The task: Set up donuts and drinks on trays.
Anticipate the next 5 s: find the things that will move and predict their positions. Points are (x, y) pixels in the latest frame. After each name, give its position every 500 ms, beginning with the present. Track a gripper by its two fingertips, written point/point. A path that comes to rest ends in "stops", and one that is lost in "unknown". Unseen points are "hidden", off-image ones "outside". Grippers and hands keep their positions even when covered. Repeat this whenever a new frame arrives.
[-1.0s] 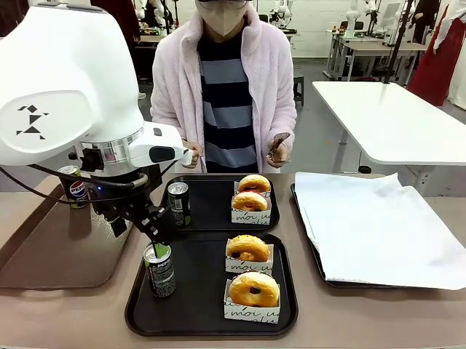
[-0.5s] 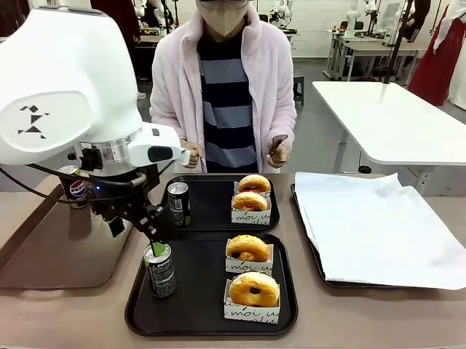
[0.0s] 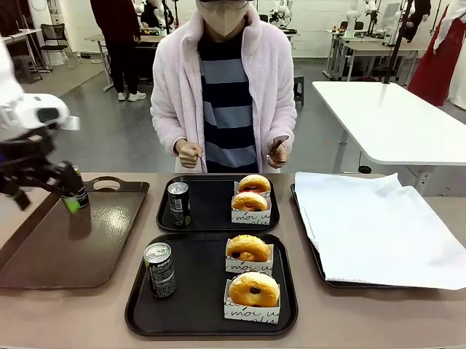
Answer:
robot's left gripper: (78, 213)/(35, 211) (37, 199)/outside (40, 200)/outside (33, 195)/outside outside outside outside outside outside outside outside

